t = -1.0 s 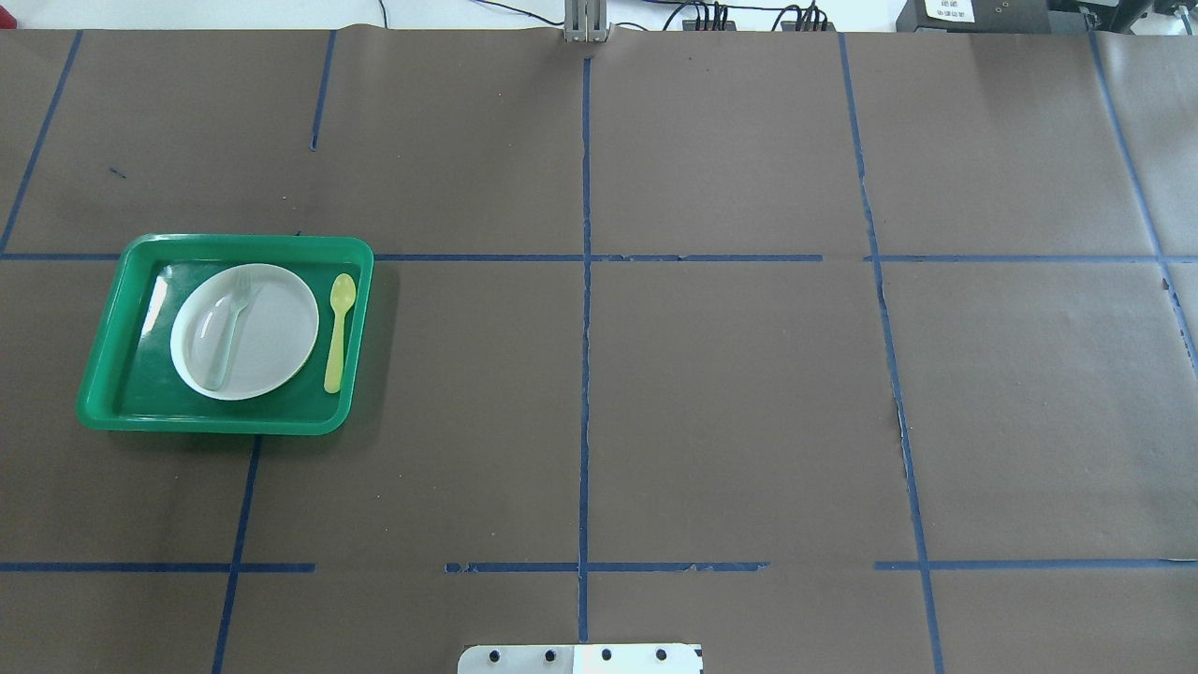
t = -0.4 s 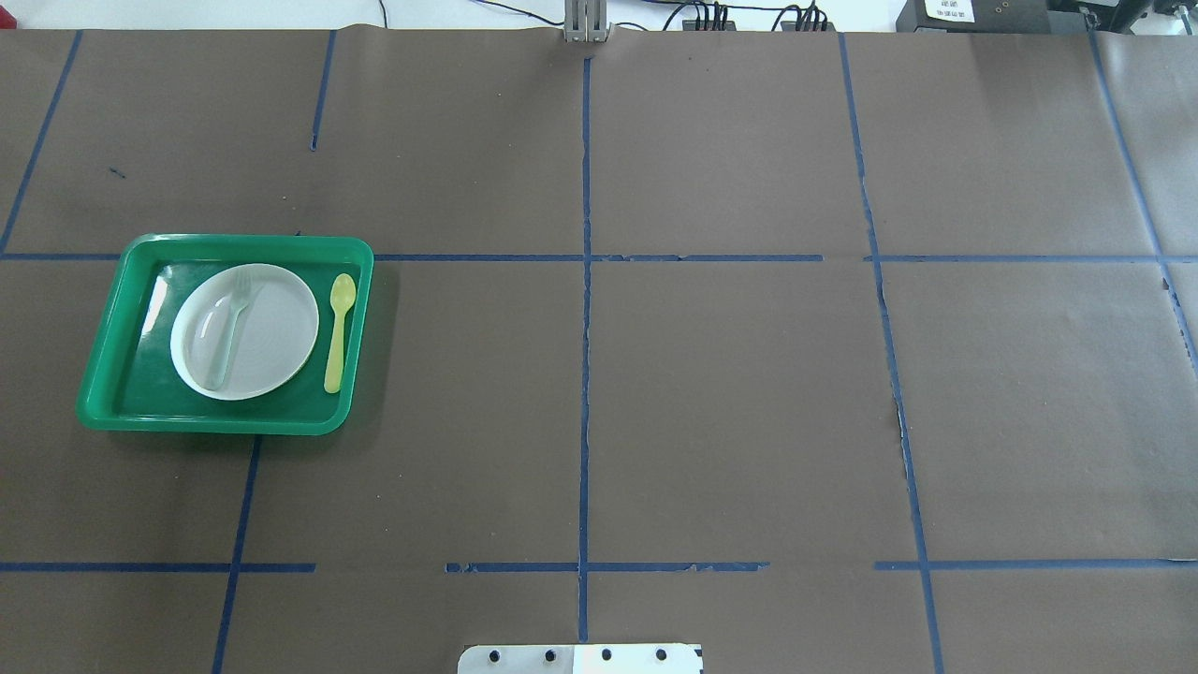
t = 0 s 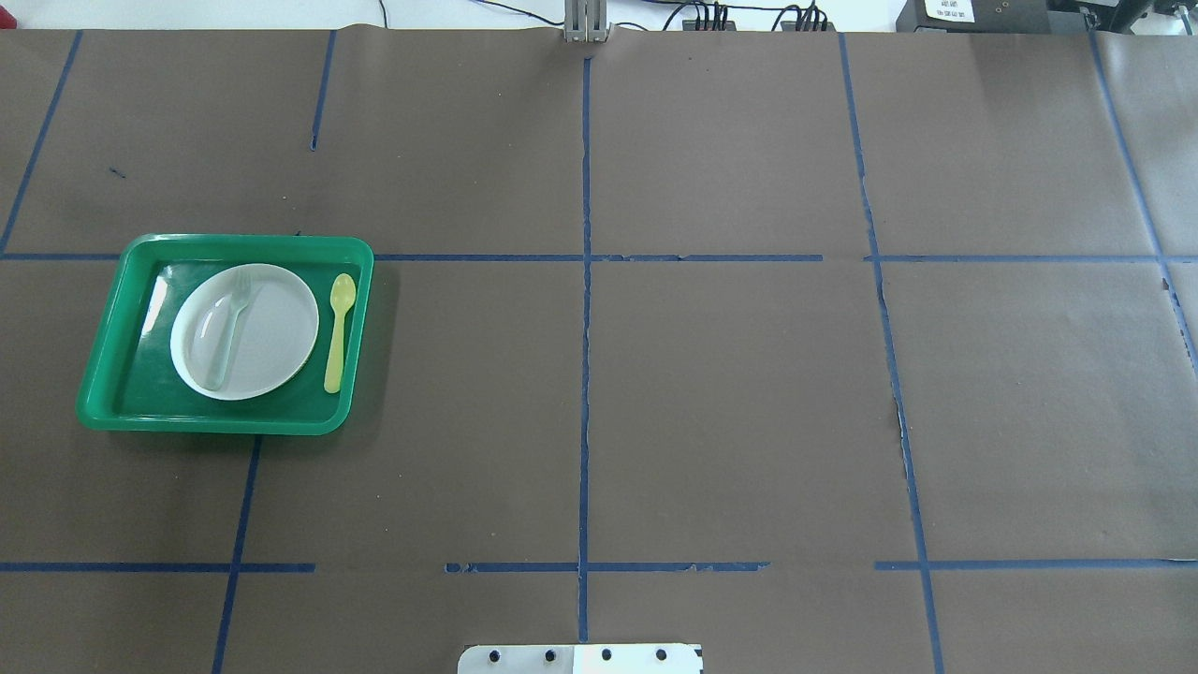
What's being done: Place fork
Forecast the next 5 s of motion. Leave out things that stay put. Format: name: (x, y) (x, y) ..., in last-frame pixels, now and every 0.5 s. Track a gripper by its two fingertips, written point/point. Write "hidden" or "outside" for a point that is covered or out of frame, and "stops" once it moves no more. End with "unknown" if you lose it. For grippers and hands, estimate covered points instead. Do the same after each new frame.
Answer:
pale green plastic fork: (230, 333) (230, 333) (230, 333) (230, 333) (230, 333) (225, 333) (205, 332) (185, 330) (144, 326) (124, 326) (128, 327)
robot's left gripper: outside outside/(69, 271) (157, 322)/(228, 326) (192, 346)/(255, 349) (203, 345)/(259, 348) (220, 347)/(250, 348) (224, 346)/(238, 347) (201, 350)/(215, 351) (145, 343)/(160, 345) (117, 341)/(132, 343) (120, 344)/(135, 346)

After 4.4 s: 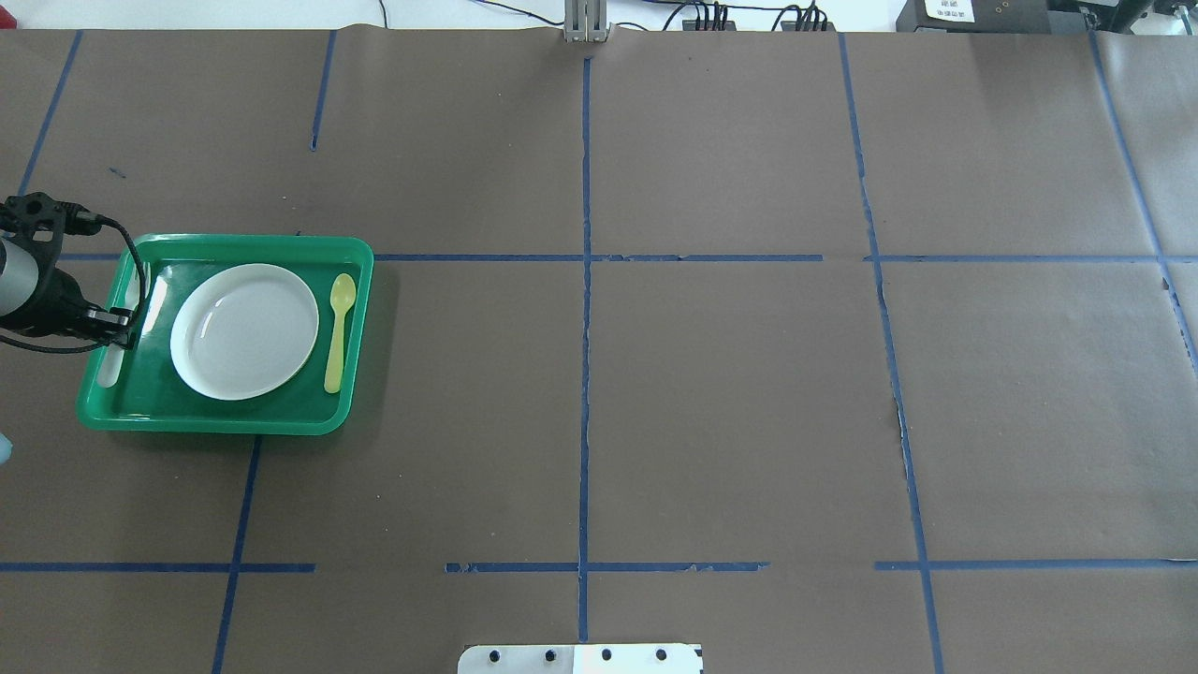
pale green plastic fork: (124, 326) (128, 327) (132, 327) (136, 328) (148, 326) stops
robot's left gripper: (117, 341)/(131, 343) (120, 344)/(134, 346) (124, 343)/(139, 345) (126, 342)/(140, 344) (109, 326)/(161, 334) (7, 221)/(79, 239) outside outside outside stops

